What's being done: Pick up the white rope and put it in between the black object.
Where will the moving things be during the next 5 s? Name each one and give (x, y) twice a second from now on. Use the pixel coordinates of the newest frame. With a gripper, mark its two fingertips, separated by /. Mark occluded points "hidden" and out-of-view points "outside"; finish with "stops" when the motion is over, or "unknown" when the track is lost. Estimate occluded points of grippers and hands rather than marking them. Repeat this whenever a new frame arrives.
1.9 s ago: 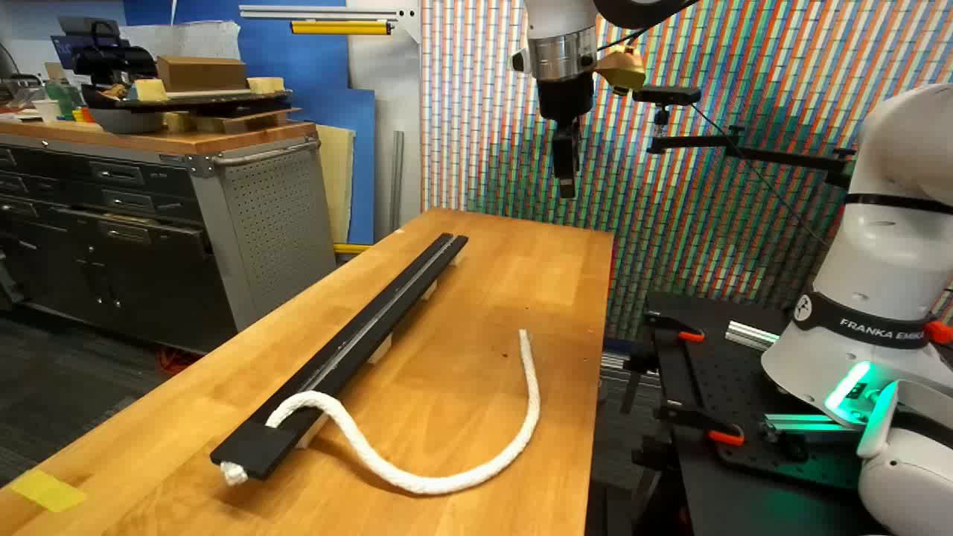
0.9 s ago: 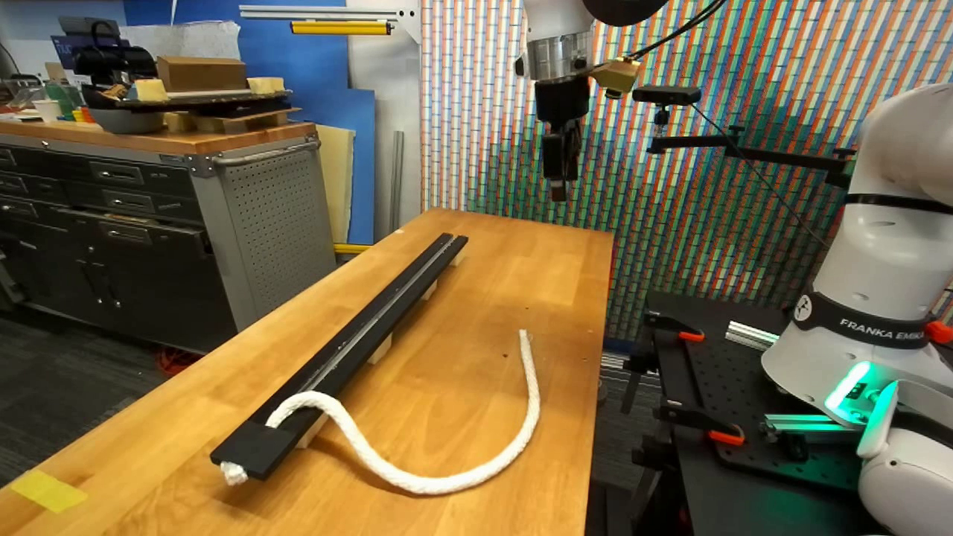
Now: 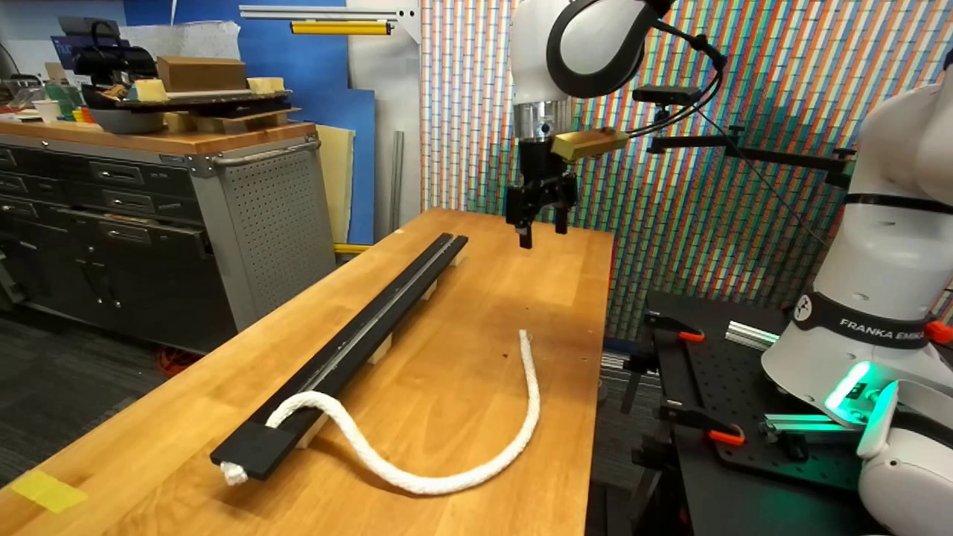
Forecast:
white rope: (423, 482) (423, 482) (423, 482) (423, 482) (423, 482) (423, 482) (423, 482) (423, 477) (426, 459) (433, 421) (429, 380)
gripper: (560, 233)/(528, 247) (552, 262)/(513, 272) (553, 299)/(511, 308) (536, 325)/(490, 331) (527, 332)/(481, 337) (532, 335)/(486, 340) (522, 342)/(495, 345) (511, 342)/(505, 343) (498, 311)/(493, 311) (476, 246)/(470, 245) (454, 193)/(449, 191)

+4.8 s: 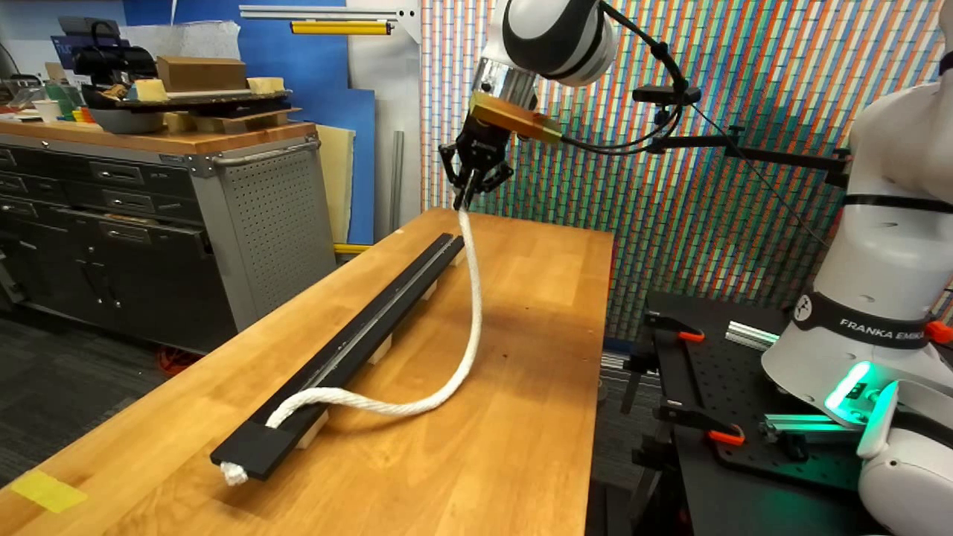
white rope: (435, 399) (421, 352) (396, 322) (370, 294) (380, 301) (378, 315) (375, 320) (372, 323) (371, 325) stops
gripper: (463, 212)/(458, 211) (440, 166)/(435, 164) (422, 121)/(417, 118) (408, 79)/(402, 75) (404, 116)/(398, 113) (408, 164)/(402, 162) (422, 182)/(417, 181) (446, 210)/(442, 209) (450, 223)/(445, 223) (449, 218)/(445, 218) (454, 242)/(449, 241)

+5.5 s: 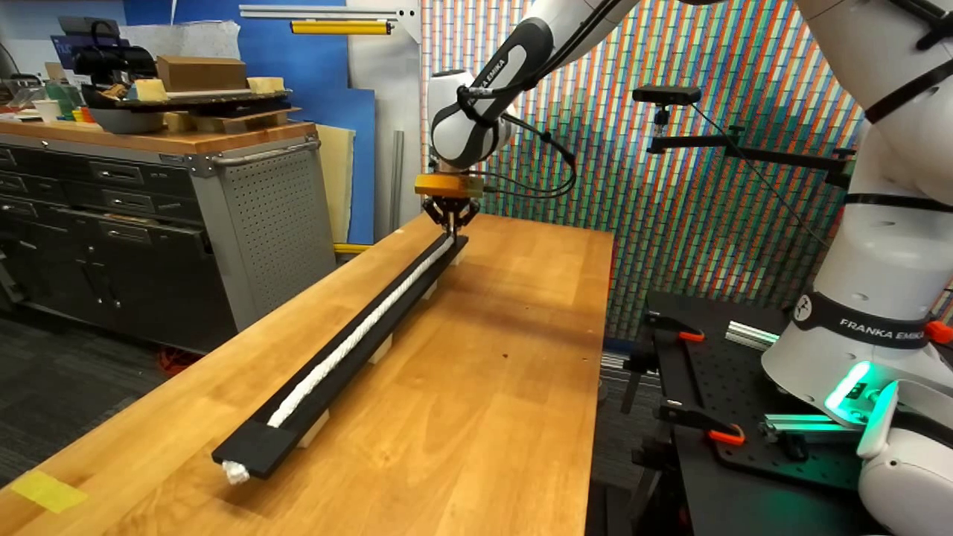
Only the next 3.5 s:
gripper: (455, 239)/(450, 239) (456, 238)/(452, 237) (459, 237)/(447, 235) (469, 231)/(438, 226) (448, 213)/(409, 209) (461, 194)/(419, 198) (497, 195)/(462, 209) (534, 199)/(514, 219)

